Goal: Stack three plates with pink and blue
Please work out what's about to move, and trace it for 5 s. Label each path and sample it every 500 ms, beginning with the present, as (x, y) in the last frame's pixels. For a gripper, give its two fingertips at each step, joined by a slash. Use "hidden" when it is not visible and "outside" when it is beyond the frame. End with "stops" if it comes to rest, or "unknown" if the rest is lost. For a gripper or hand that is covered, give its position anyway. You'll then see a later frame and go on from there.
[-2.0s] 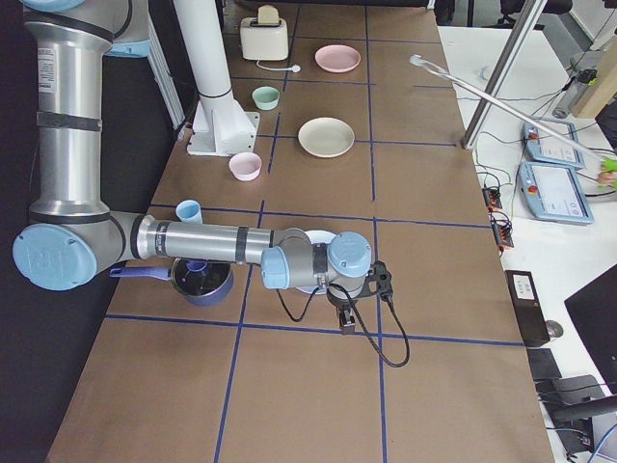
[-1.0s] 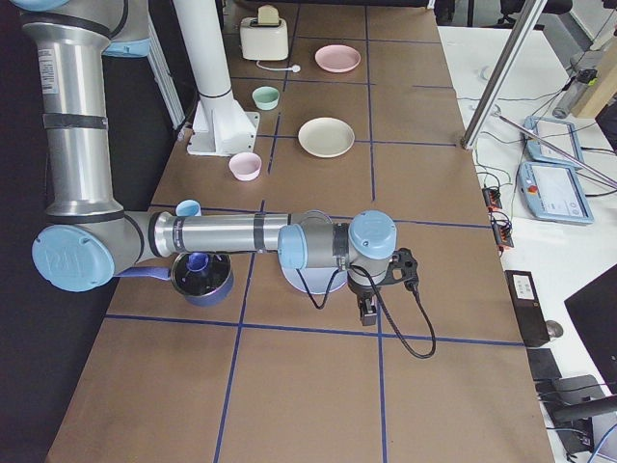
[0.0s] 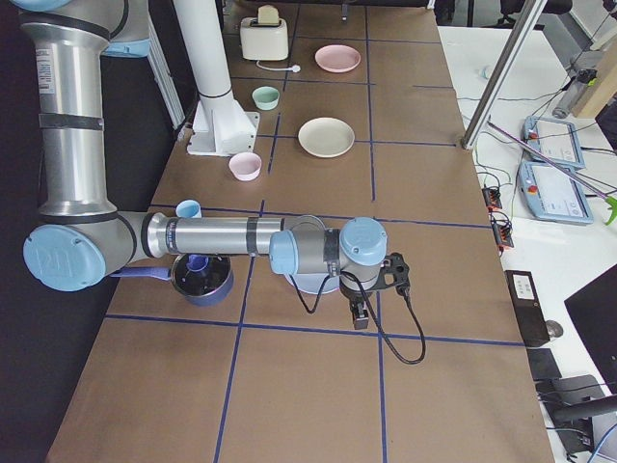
pink plate: (337, 59) (339, 59) (341, 60) (342, 61) (336, 83) (329, 108) (325, 126) (326, 132) stops
right gripper: (362, 329)/(361, 324) (361, 328)/(360, 323) (360, 327)/(359, 322) (359, 326)/(358, 321) (358, 321)/(357, 316) (357, 315)/(356, 310) (353, 310)/(352, 305) (347, 307)/(346, 302) (340, 304)/(339, 298) (334, 300)/(333, 293) (328, 296)/(327, 288)
left gripper: (344, 21)/(344, 17) (343, 31)/(343, 27) (342, 40)/(342, 37) (341, 50)/(341, 47) (336, 72)/(336, 69) (330, 95)/(330, 92) (327, 108)/(327, 105) (330, 102)/(330, 98) (332, 98)/(332, 93) stops

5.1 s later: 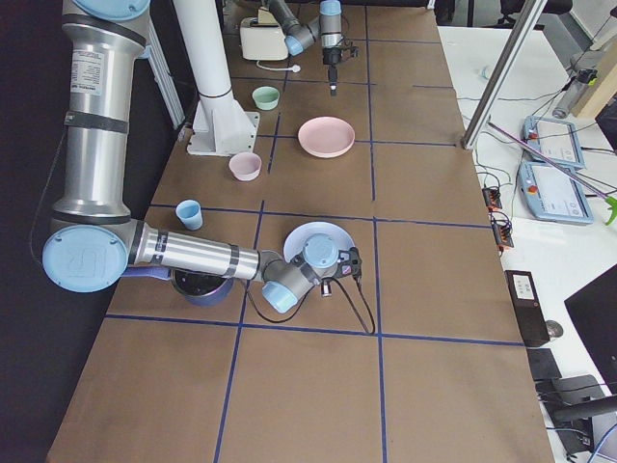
light blue plate: (319, 254) (324, 176) (327, 124) (327, 129) (326, 134) stops
right gripper: (327, 295)/(326, 287) (329, 207)/(329, 201) (332, 149)/(332, 144) (336, 160)/(336, 155) (340, 174)/(340, 168) (350, 238)/(349, 233) (358, 300)/(357, 295) (355, 314)/(354, 309) (353, 322)/(352, 317) stops
left gripper: (334, 95)/(334, 91) (335, 90)/(335, 86) (338, 84)/(338, 80) (342, 79)/(342, 75) (346, 74)/(346, 69) outside outside outside outside outside outside

